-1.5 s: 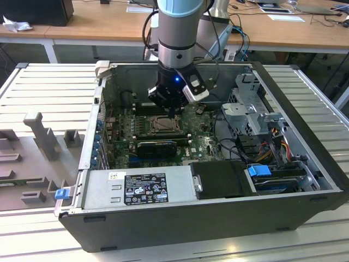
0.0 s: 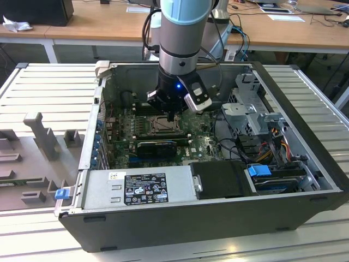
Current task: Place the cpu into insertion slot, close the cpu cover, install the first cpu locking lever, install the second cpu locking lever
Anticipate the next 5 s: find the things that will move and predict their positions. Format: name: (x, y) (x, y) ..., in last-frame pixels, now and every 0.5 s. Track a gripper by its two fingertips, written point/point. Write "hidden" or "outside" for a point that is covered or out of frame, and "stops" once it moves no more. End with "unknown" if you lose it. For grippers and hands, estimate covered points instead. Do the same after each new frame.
gripper: (171, 120)/(171, 120) (171, 121)/(170, 121) (171, 122)/(170, 122) (170, 121)/(170, 121) (171, 124)/(171, 124) (169, 126)/(169, 126) (163, 128)/(163, 128) (162, 130)/(161, 130) (157, 130)/(156, 130) (155, 132)/(154, 132) (152, 133)/(152, 133)

